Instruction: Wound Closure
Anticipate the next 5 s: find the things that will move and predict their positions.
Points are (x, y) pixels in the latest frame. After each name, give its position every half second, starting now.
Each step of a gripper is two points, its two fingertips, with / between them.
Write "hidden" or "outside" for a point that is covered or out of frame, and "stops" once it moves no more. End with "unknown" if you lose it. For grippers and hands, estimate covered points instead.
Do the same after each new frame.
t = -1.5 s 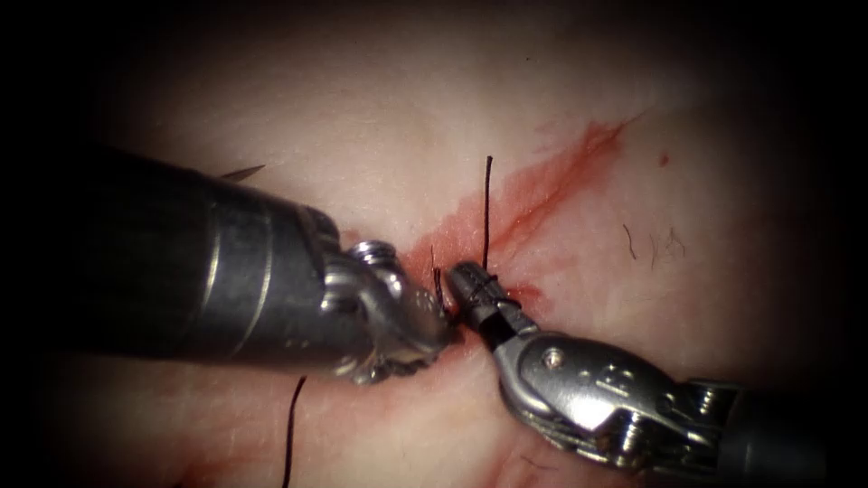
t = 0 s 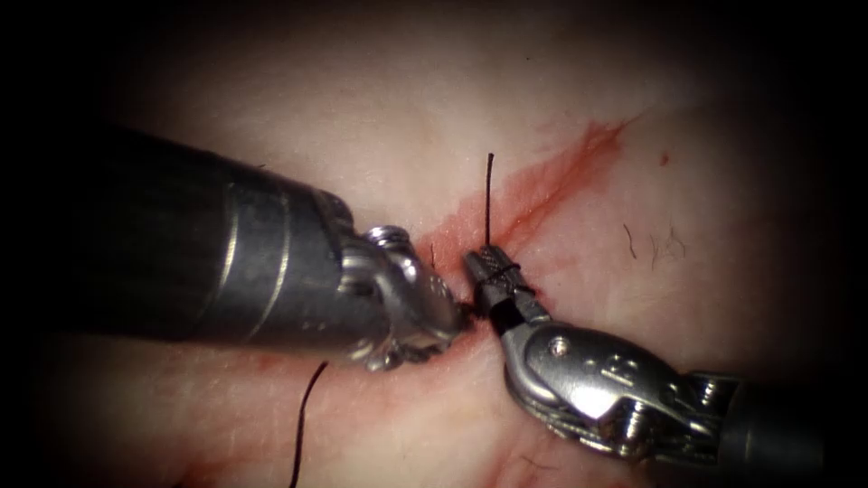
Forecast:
right gripper: (469, 256)/(492, 249) (466, 256)/(494, 249) (463, 256)/(495, 248) (467, 252)/(498, 243) (468, 246)/(500, 237) (468, 243)/(500, 233) (467, 239)/(499, 229) (464, 236)/(495, 227) (465, 231)/(494, 222) (482, 216)/(503, 209) (499, 201)/(511, 195)

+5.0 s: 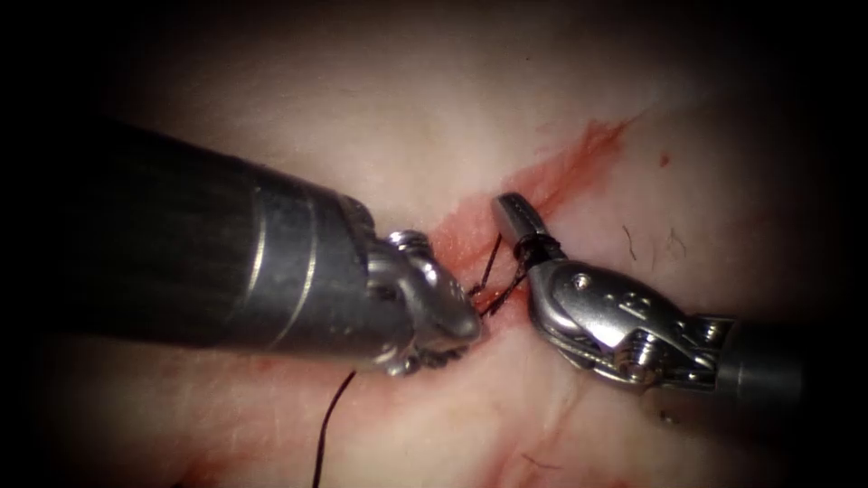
black suture thread: (423, 331) (424, 335) (425, 340) (426, 344) (428, 346) (399, 319) (366, 272) (366, 263) (380, 244) (389, 241) (382, 229)
left gripper: (484, 319)/(480, 327) (477, 322)/(473, 330) (471, 326)/(467, 334) (464, 329)/(460, 338) (454, 327)/(450, 336) (423, 253)/(419, 262) (433, 118)/(427, 127) (423, 84)/(418, 91) (460, 31)/(453, 38) (486, 22)/(480, 28) (476, 2)/(470, 8)
right gripper: (499, 201)/(511, 195) (488, 220)/(500, 214) (476, 239)/(490, 233) (465, 259)/(479, 252) (521, 293)/(533, 285) (526, 316)/(535, 307) (513, 325)/(519, 313) (514, 340)/(521, 329) (495, 375)/(503, 363) (489, 402)/(497, 390) (493, 424)/(506, 404)

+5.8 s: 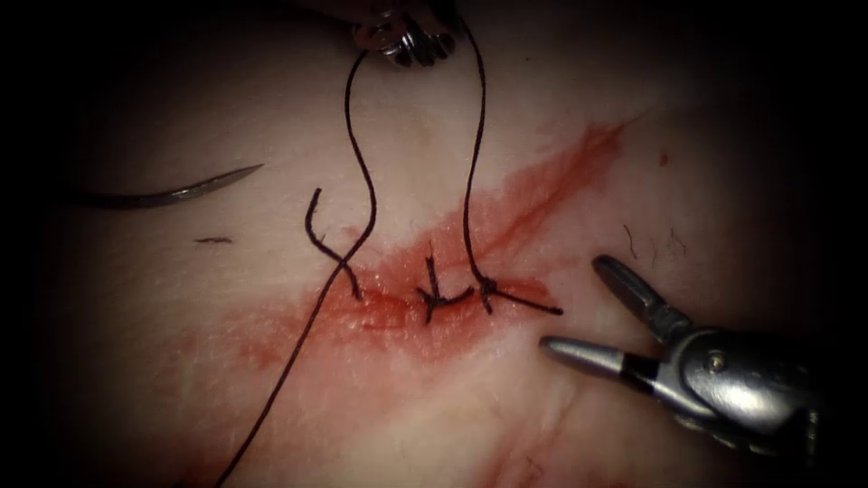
black suture thread: (382, 236) (382, 236) (382, 236) (380, 230) (378, 228) (379, 228) (390, 248) (402, 273) (414, 299) (431, 311) (449, 321)
left gripper: (457, 7)/(450, 14) (462, 10)/(455, 17) (467, 14)/(460, 20) (462, 7)/(455, 12) (459, 2)/(452, 7) (457, 0)/(451, 3) (453, 40)/(447, 44) (448, 89)/(443, 96) (443, 139)/(439, 148) (454, 214)/(449, 224) (469, 296)/(464, 305)
right gripper: (544, 346)/(598, 260) (528, 317)/(559, 268) (511, 289)/(519, 277) (488, 360)/(496, 347) (476, 381)/(486, 366) (481, 386)/(491, 371) (502, 401)/(512, 357) (527, 420)/(536, 338) (551, 438)/(561, 320) (520, 337)/(527, 256) (474, 205)/(479, 180)

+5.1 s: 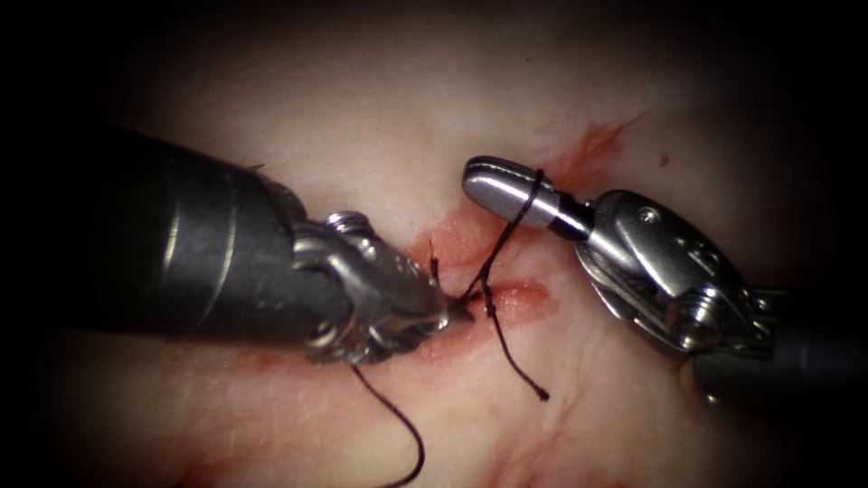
black suture thread: (453, 323) (458, 319) (464, 327) (467, 327) (467, 333) stops
left gripper: (472, 312)/(467, 321) (429, 264)/(426, 275) (453, 258)/(449, 270) (468, 251)/(462, 263) (479, 252)/(472, 264) (480, 253)/(473, 265) (481, 253)/(475, 266) (479, 263)/(472, 274) (475, 252)/(468, 264) stops
right gripper: (465, 179)/(469, 165) (458, 266)/(460, 251) (457, 323)/(457, 312) (530, 298)/(529, 289) (496, 340)/(494, 331) (504, 346)/(498, 335) (511, 352)/(503, 340) (549, 312)/(545, 301) (495, 338)/(490, 327) (502, 344)/(495, 333) (509, 350)/(501, 339)

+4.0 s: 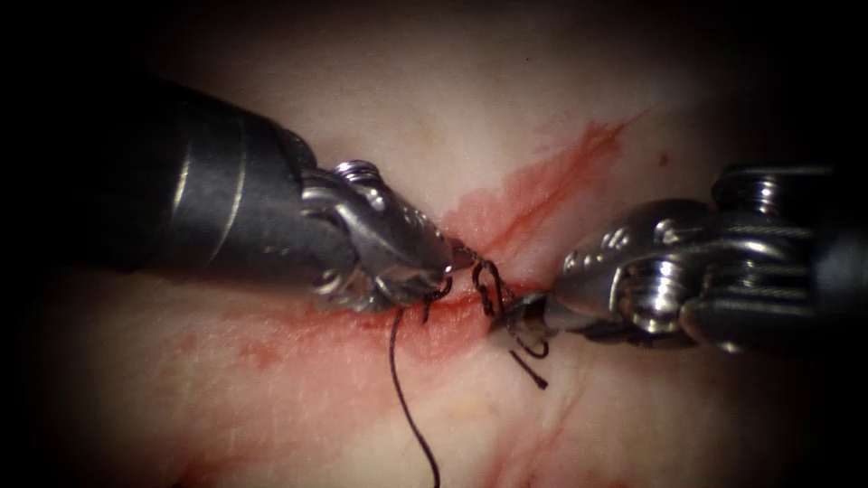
black suture thread: (464, 333) (464, 333) (464, 333) (464, 333) (464, 336) (464, 338) (465, 335) (467, 328) (467, 316) stops
left gripper: (475, 252)/(468, 264) (475, 252)/(468, 264) (475, 252)/(468, 264) (475, 252)/(468, 264) (472, 253)/(466, 264) (470, 253)/(464, 265) (458, 268)/(452, 281) (447, 300)/(441, 312) (448, 385)/(443, 395) (454, 451)/(448, 459) (461, 474)/(453, 482)
right gripper: (495, 338)/(490, 327) (502, 344)/(495, 333) (509, 350)/(501, 339) (511, 354)/(501, 345) (506, 364)/(496, 353) (499, 373)/(491, 363) (513, 342)/(507, 331) (522, 299)/(517, 289) (492, 250)/(487, 240) (469, 215)/(465, 205) (470, 195)/(468, 185)

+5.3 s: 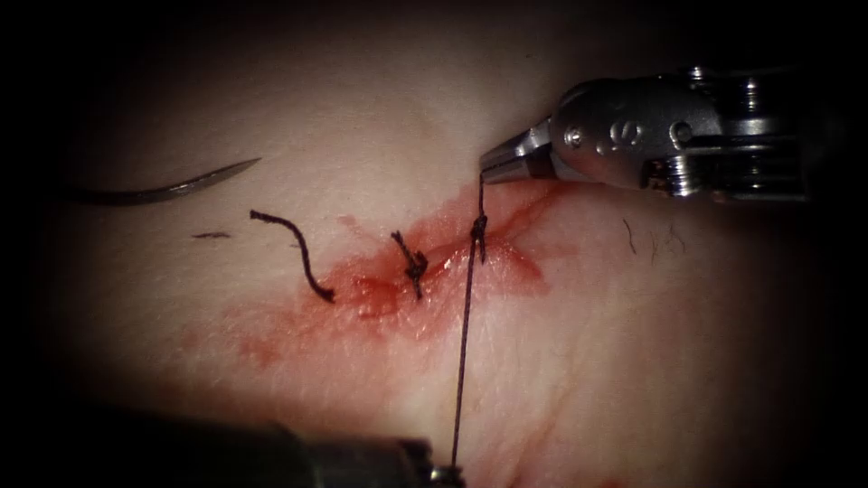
black suture thread: (471, 302) (475, 318) (479, 334) (476, 342) (462, 339) (448, 336) (442, 338) (449, 345) (420, 324) (412, 317) (419, 322)
left gripper: (460, 476)/(452, 483) outside outside outside outside outside outside (382, 393)/(378, 401) (384, 294)/(379, 305) (413, 295)/(409, 304) (435, 309)/(430, 318)
right gripper: (483, 179)/(481, 167) (488, 204)/(487, 192) (492, 229)/(492, 217) (502, 239)/(502, 227) (521, 228)/(521, 216) (540, 216)/(540, 205) (521, 236)/(521, 224) (446, 302)/(447, 289) (436, 348)/(435, 336) (433, 340)/(433, 327) (440, 304)/(441, 288)

